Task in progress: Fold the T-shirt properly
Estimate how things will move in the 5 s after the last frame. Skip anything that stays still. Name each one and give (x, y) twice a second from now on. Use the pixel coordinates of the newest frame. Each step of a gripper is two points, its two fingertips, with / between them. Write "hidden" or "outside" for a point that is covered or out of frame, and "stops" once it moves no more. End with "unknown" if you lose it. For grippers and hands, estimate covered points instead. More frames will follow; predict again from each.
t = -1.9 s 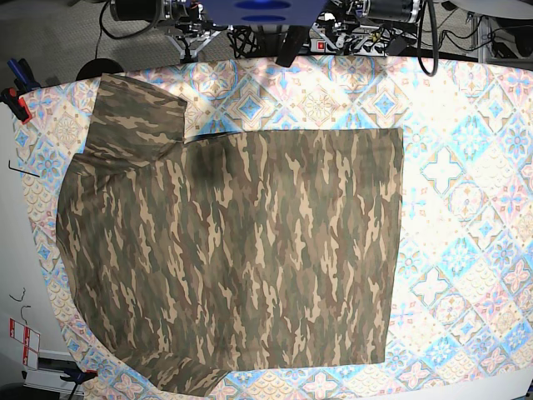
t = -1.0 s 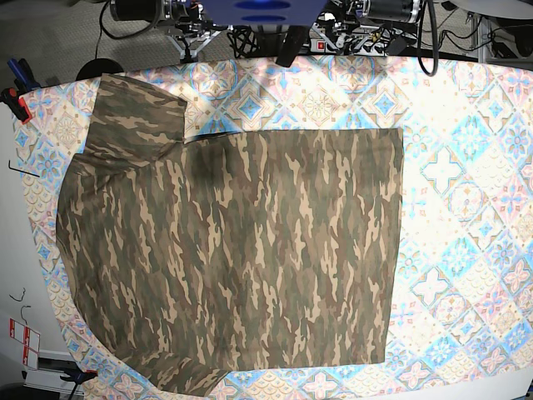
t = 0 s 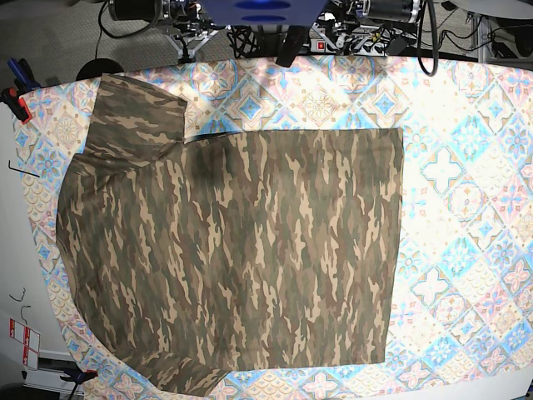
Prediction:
robot's left gripper: (332, 29)/(331, 29) (332, 25)/(331, 25) outside outside (354, 8)/(353, 8) (365, 32)/(361, 31) (383, 76)/(378, 75) (403, 131)/(391, 130) (440, 144)/(413, 145) (435, 159)/(409, 158) (446, 161)/(420, 160)
robot's right gripper: (199, 25)/(198, 25) (198, 15)/(198, 15) outside outside outside outside (143, 36)/(143, 36) (123, 87)/(119, 88) (132, 121)/(109, 121) (90, 152)/(63, 141) (110, 122)/(87, 113)

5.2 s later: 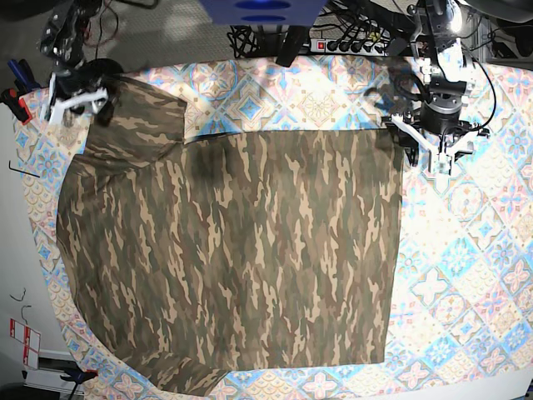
robot's left gripper: (444, 159)/(418, 157) (441, 157)/(415, 154) (421, 151)/(396, 143) (464, 133)/(443, 130) (442, 133)/(422, 132) (436, 144)/(416, 140) (418, 135)/(400, 134) (419, 135)/(401, 133) (380, 150)/(364, 147) (371, 140)/(363, 138) (378, 136)/(377, 136)
robot's right gripper: (115, 120)/(93, 109) (149, 110)/(128, 105) (147, 106)/(130, 103) (146, 103)/(129, 101) (146, 100)/(128, 99) (145, 99)/(128, 98) (148, 98)/(130, 99) (148, 98)/(130, 99) (147, 98)/(130, 98) (135, 99)/(134, 99) (135, 92)/(135, 92)

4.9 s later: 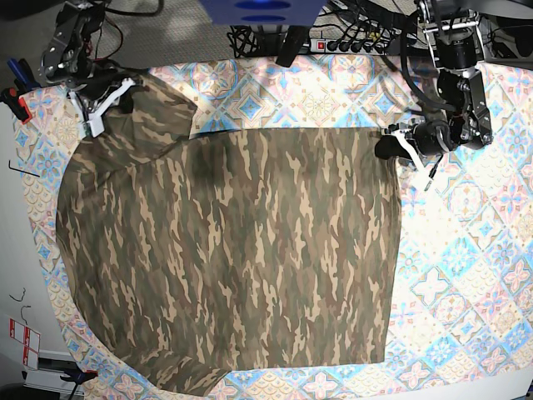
camouflage T-shirt: (227, 240) (240, 216) (240, 219) (247, 227) (247, 238) (247, 249) (247, 259) (248, 263) (248, 266) stops
robot's left gripper: (373, 137)/(373, 137) (397, 103)/(396, 103) (401, 104)/(401, 103) (421, 136)/(420, 136) (424, 172)/(423, 172) (412, 205)/(411, 205) (410, 203)/(409, 203) (416, 231)/(415, 231) (412, 247)/(412, 247) (415, 245)/(404, 248) (425, 245)/(400, 251)
robot's right gripper: (135, 97)/(135, 97) (116, 89)/(116, 89) (93, 110)/(93, 110) (83, 127)/(82, 127) (70, 163)/(69, 163) (74, 177)/(74, 177) (85, 210)/(85, 210) (106, 245)/(105, 245) (117, 264)/(117, 264) (125, 277)/(119, 277) (140, 288)/(105, 289)

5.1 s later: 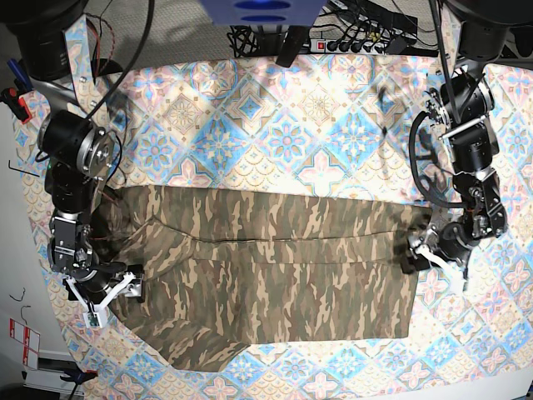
camouflage T-shirt: (248, 268) (248, 268) (248, 268) (248, 268) (248, 268) (248, 268) (248, 268) (248, 268) (248, 268) (246, 263) (240, 253)
robot's left gripper: (431, 253)/(406, 258) (439, 239)/(411, 239) (431, 223)/(405, 223) (437, 224)/(410, 223) (436, 224)/(409, 223) (427, 217)/(403, 220) (448, 203)/(425, 206) (403, 218)/(379, 219) (391, 212)/(386, 212) (396, 195)/(392, 195) (411, 166)/(406, 164)
robot's right gripper: (140, 289)/(105, 289) (113, 275)/(76, 279) (97, 245)/(62, 239) (109, 219)/(79, 208) (131, 215)/(103, 206) (134, 211)/(110, 202) (134, 211)/(110, 202) (134, 210)/(110, 201) (123, 198)/(122, 197) (121, 187)/(120, 187) (105, 170)/(103, 169)

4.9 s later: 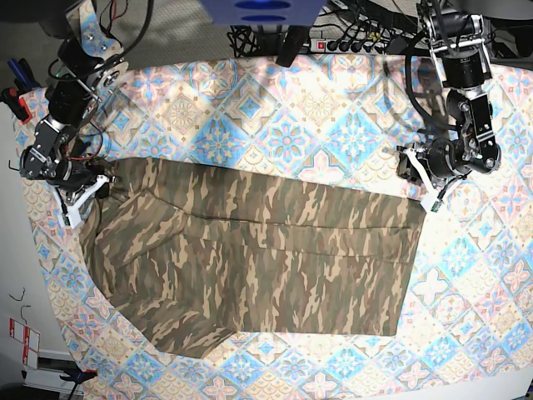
robot's left gripper: (411, 166)/(406, 164) (446, 212)/(431, 209) (434, 218)/(411, 219) (404, 223)/(381, 223) (392, 211)/(388, 211) (394, 189)/(390, 189) (413, 184)/(409, 184) (426, 184)/(403, 181) (450, 184)/(427, 185) (433, 219)/(410, 220) (400, 216)/(378, 218)

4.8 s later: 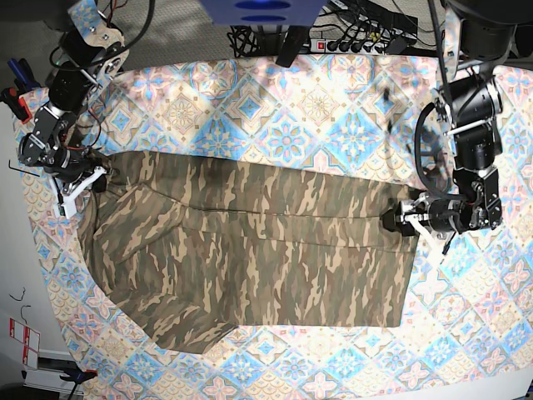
camouflage T-shirt: (242, 247) (241, 246) (241, 243) (244, 238) (247, 231) stops
robot's left gripper: (410, 214)/(388, 215) (362, 218)/(340, 218) (353, 201)/(351, 201) (383, 176)/(382, 176) (411, 149)/(410, 149) (416, 195)/(415, 195) (402, 239)/(402, 239) (447, 222)/(421, 214) (433, 190)/(407, 183) (406, 190)/(382, 186) (385, 176)/(384, 176)
robot's right gripper: (106, 163)/(104, 163) (106, 163)/(104, 163) (106, 163)/(104, 163) (106, 163)/(104, 163) (108, 153)/(106, 152) stops

